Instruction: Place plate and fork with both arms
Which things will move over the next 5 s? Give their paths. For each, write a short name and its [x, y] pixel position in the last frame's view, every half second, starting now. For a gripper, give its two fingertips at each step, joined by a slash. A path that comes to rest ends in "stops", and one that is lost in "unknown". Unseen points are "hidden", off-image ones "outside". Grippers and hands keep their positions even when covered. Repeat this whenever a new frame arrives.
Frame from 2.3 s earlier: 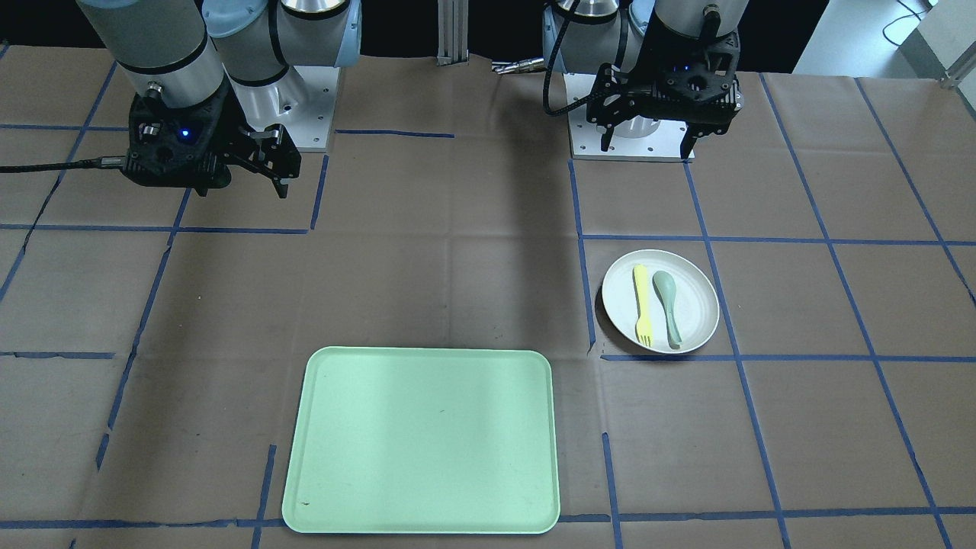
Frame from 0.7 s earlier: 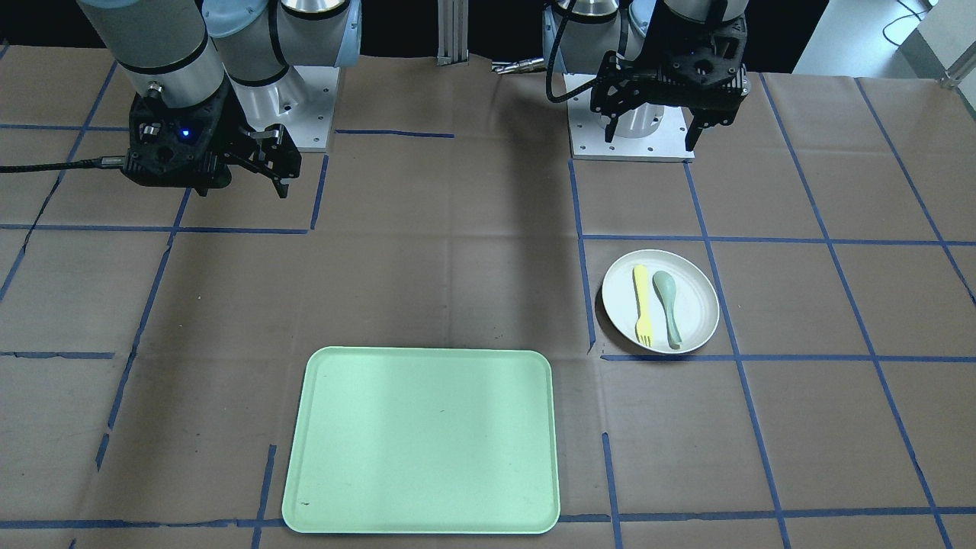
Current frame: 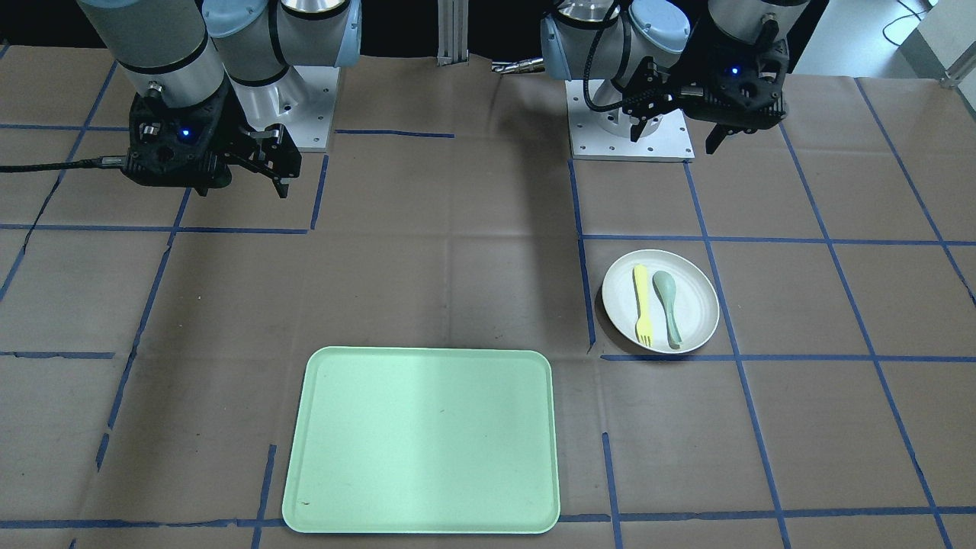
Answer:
white round plate: [660, 300] [660, 300] [660, 300] [660, 300] [660, 300] [660, 300] [660, 300] [660, 300] [660, 306] [659, 313] [652, 319]
yellow plastic fork: [642, 305] [642, 305] [642, 305] [642, 305] [642, 305] [642, 305] [642, 305] [642, 305] [645, 314] [648, 323] [641, 330]
grey-green spoon: [668, 307] [668, 307] [668, 307] [668, 307] [668, 307] [668, 307] [668, 307] [668, 307] [666, 313] [664, 320] [656, 327]
robot's left gripper: [704, 151]/[636, 140] [721, 198]/[664, 186] [730, 252]/[678, 237] [748, 286]/[701, 272] [752, 305]/[706, 293] [739, 318]/[696, 306] [732, 323]/[692, 312] [729, 323]/[695, 315] [725, 321]/[699, 316] [710, 318]/[708, 318] [709, 320]/[707, 319]

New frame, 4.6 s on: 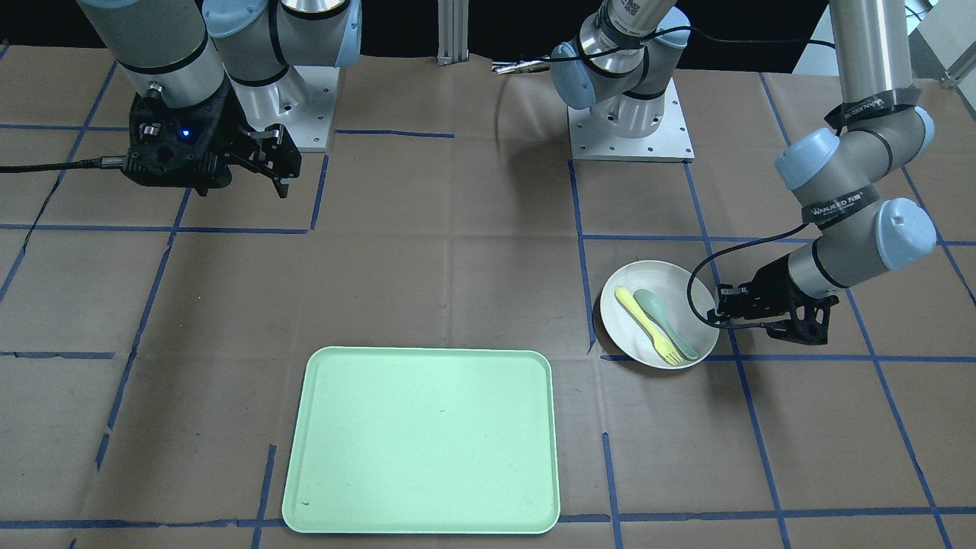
white round plate: [659, 314] [650, 320] [608, 335] [540, 369] [467, 413] [449, 424] [442, 435] stops
yellow plastic fork: [648, 325] [639, 332] [596, 348] [529, 381] [458, 424] [439, 434] [433, 442] stops
grey-green spoon: [663, 322] [654, 329] [611, 344] [545, 379] [476, 424] [457, 435] [451, 442] stops
robot's left gripper: [710, 318]/[708, 317] [708, 322]/[706, 321] [668, 338]/[667, 337] [604, 386]/[602, 385] [532, 433]/[530, 432] [512, 439]/[510, 438] [506, 451]/[504, 450] [519, 453]/[494, 442] [579, 388]/[519, 362] [633, 231]/[566, 204] [662, 166]/[595, 139]

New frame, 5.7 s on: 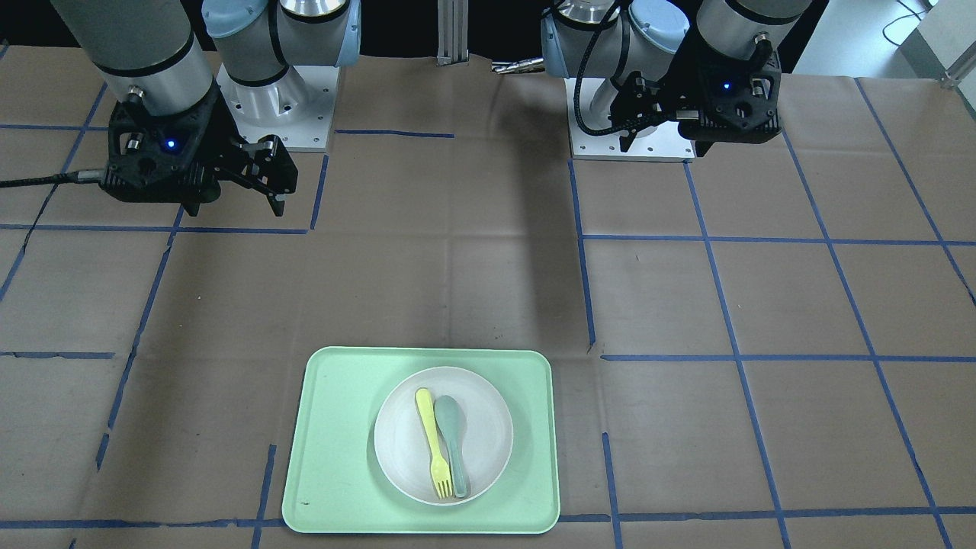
robot's left gripper: [694, 153]/[625, 148] [693, 158]/[625, 155] [692, 156]/[623, 154] [691, 157]/[623, 155] [689, 159]/[621, 157] [686, 163]/[618, 160] [684, 165]/[616, 160] [684, 167]/[616, 159] [687, 162]/[618, 155] [690, 171]/[620, 164] [687, 172]/[618, 165]
robot's right gripper: [278, 210]/[199, 209] [333, 269]/[254, 270] [402, 336]/[325, 337] [426, 373]/[353, 374] [442, 412]/[378, 412] [445, 421]/[392, 421] [441, 422]/[396, 422] [432, 423]/[405, 423] stops

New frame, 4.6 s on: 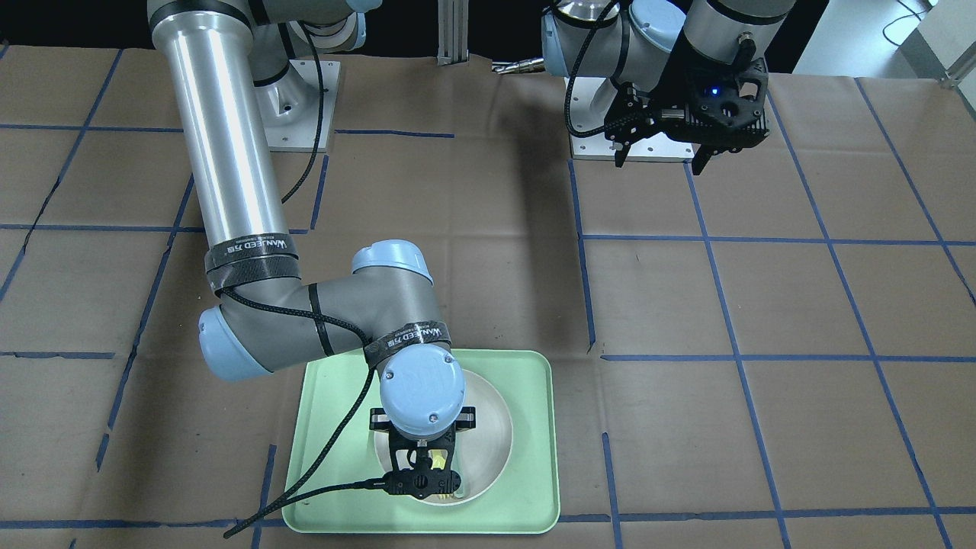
yellow plastic fork: [435, 442] [435, 443] [435, 443] [434, 444] [431, 444] [428, 444] [414, 442] [376, 435] [339, 428] [326, 434] [329, 445]
robot's right gripper: [434, 424]/[408, 424] [436, 423]/[411, 423] [442, 419]/[417, 420] [438, 422]/[415, 422] [432, 424]/[419, 424] [435, 423]/[421, 423] [428, 407]/[414, 406] [379, 371]/[365, 370] [333, 379]/[320, 377] [339, 414]/[326, 412] [337, 419]/[319, 416]

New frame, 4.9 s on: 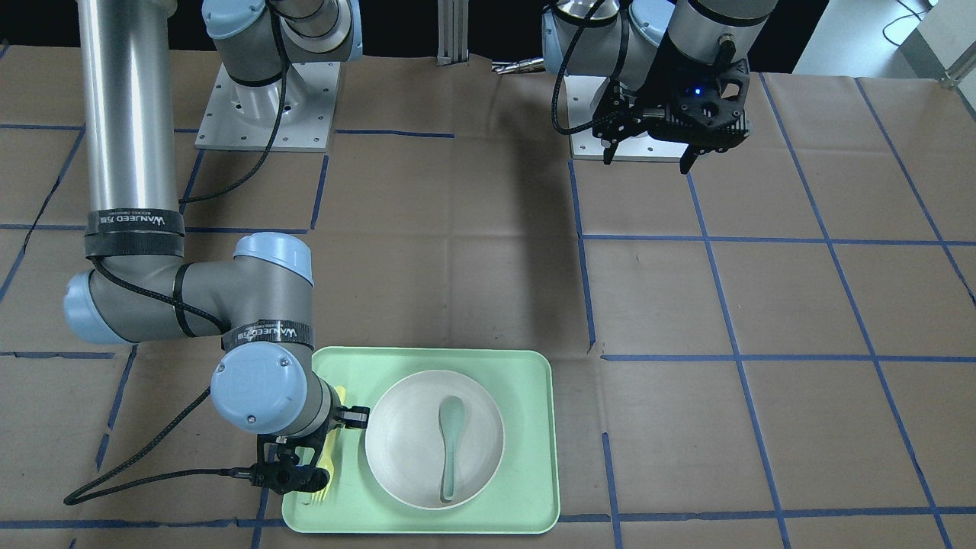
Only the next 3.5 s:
robot's right gripper: [337, 418]/[324, 416] [343, 413]/[290, 407] [311, 338]/[241, 336] [288, 240]/[215, 239] [272, 193]/[199, 190] [261, 191]/[188, 185] [270, 188]/[198, 184] [274, 187]/[201, 184]

